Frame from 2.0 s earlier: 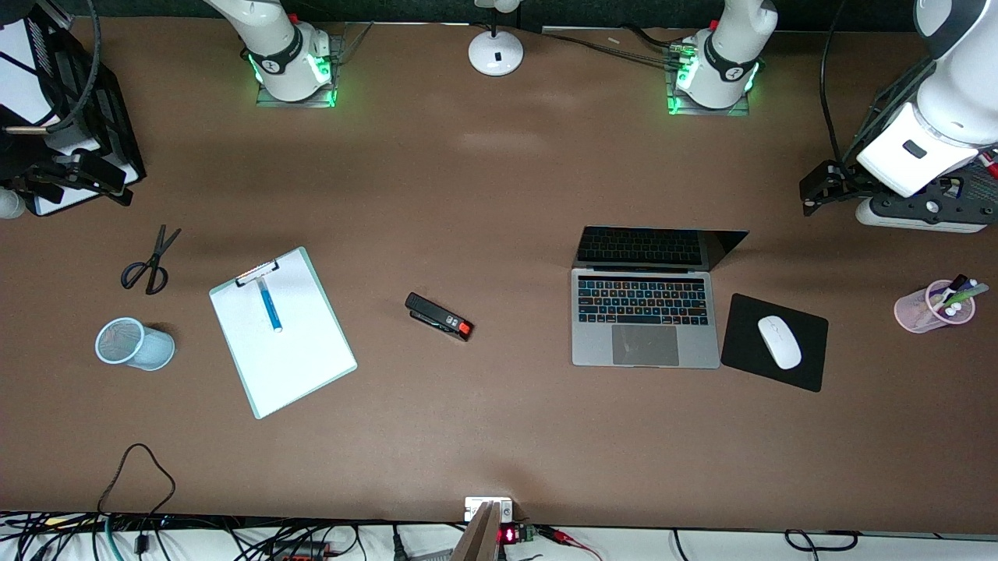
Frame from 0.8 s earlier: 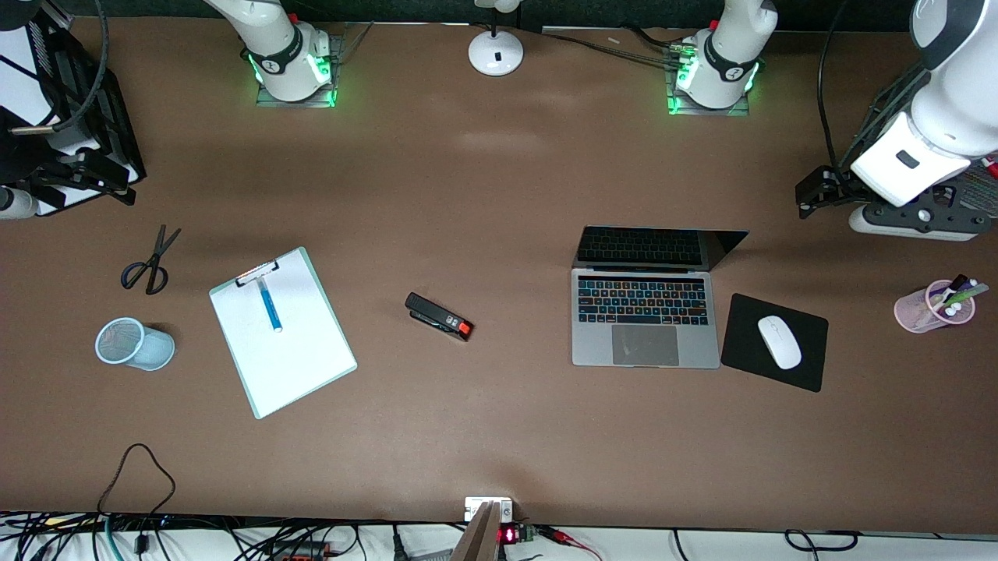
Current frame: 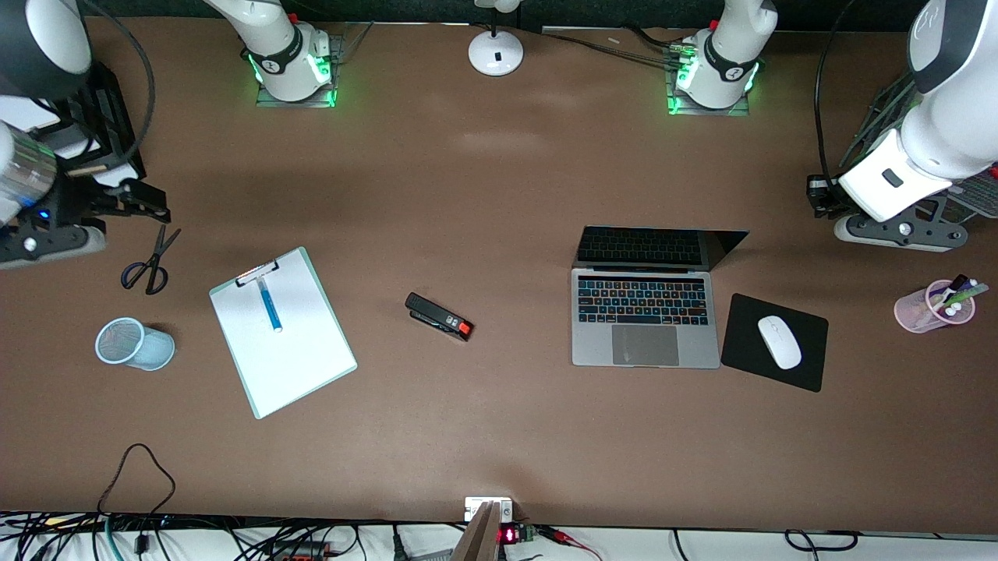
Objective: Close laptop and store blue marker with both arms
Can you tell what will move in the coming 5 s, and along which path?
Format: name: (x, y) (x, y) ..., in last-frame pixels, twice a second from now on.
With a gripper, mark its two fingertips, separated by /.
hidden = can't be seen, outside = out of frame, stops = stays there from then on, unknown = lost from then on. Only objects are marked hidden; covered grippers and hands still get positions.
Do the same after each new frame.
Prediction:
silver laptop: (649, 296) (649, 296) (649, 296) (649, 296) (649, 297) (647, 302) (647, 305) (647, 315) stops
robot's left gripper: (814, 212)/(828, 214) (791, 192)/(791, 192) (711, 185)/(711, 185) (680, 208)/(680, 208) (673, 223)/(673, 223) (666, 241)/(666, 241) (668, 247)/(669, 247) (669, 270)/(670, 270) (668, 302)/(669, 302) (666, 319)/(666, 319) (664, 333)/(664, 334)
robot's right gripper: (107, 229)/(165, 218) (145, 261)/(198, 245) (182, 286)/(231, 267) (210, 303)/(253, 282) (230, 315)/(267, 296) (242, 318)/(274, 301) (252, 319)/(279, 304) (258, 322)/(281, 309) (263, 324)/(281, 314) (266, 326)/(276, 320) (268, 325)/(275, 321)

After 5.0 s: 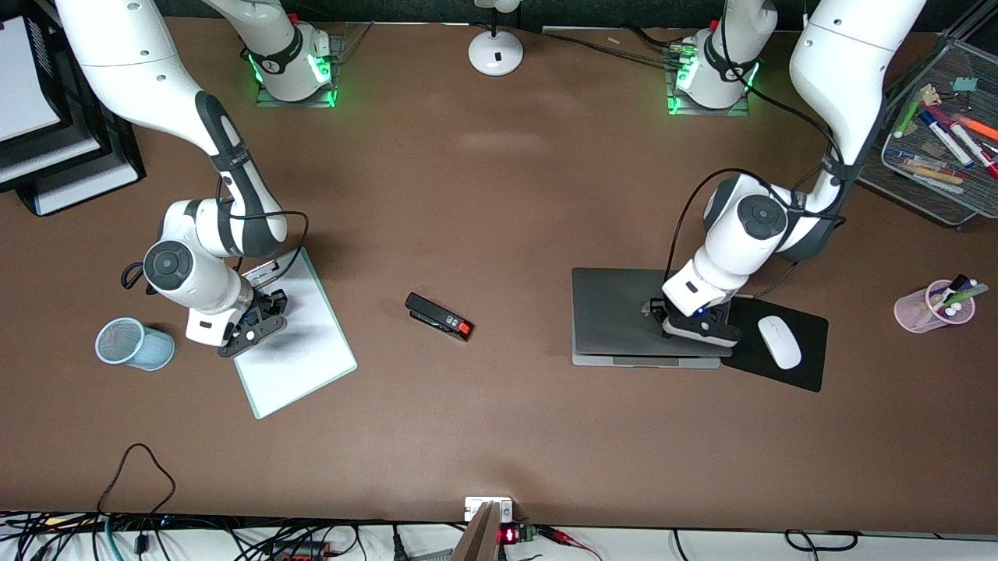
blue marker: (268, 304) (264, 309) (245, 314) (206, 315) (154, 304) (116, 297) (82, 301) (94, 322) (110, 333) (119, 336) (124, 341)
robot's left gripper: (664, 334)/(664, 334) (659, 340)/(659, 340) (654, 342)/(654, 342) (656, 346)/(657, 346) (682, 327)/(682, 327) (702, 278)/(715, 280) (704, 251)/(756, 261) (722, 221)/(783, 231) (755, 222)/(816, 235) (790, 221)/(851, 233) (805, 221)/(868, 234)
robot's right gripper: (268, 325)/(275, 321) (266, 331)/(274, 327) (246, 339)/(254, 334) (214, 324)/(221, 317) (167, 314)/(171, 305) (132, 299)/(135, 290) (104, 310)/(109, 301) (105, 331)/(110, 322) (113, 337)/(119, 328) stops

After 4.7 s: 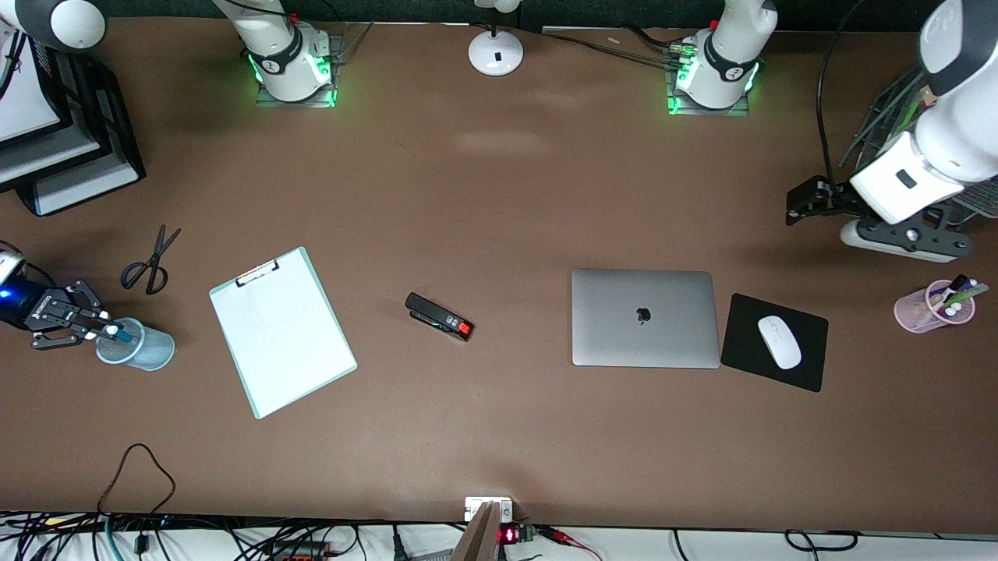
robot's left gripper: (790, 221)/(848, 232) (806, 214)/(871, 229) (811, 208)/(876, 222) stops
robot's right gripper: (121, 337)/(126, 329) (115, 342)/(128, 322) (94, 350)/(121, 306) (84, 351)/(110, 304) (83, 348)/(105, 298) (90, 332)/(116, 285) (93, 314)/(125, 272) (107, 282)/(148, 248) (102, 240)/(151, 220) (106, 201)/(163, 193) (105, 182)/(163, 177)

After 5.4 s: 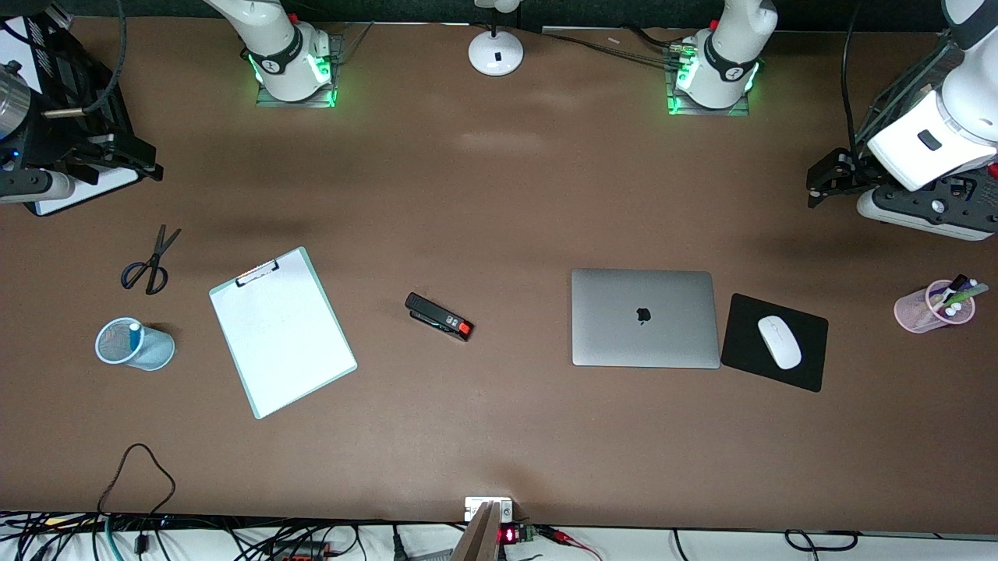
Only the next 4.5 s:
robot's right gripper: (99, 180)/(158, 176) (88, 181)/(148, 178) (81, 184)/(142, 181) (71, 187)/(132, 189) (66, 190)/(128, 196) (68, 191)/(130, 196) (70, 193)/(133, 195) (76, 195)/(139, 195) stops

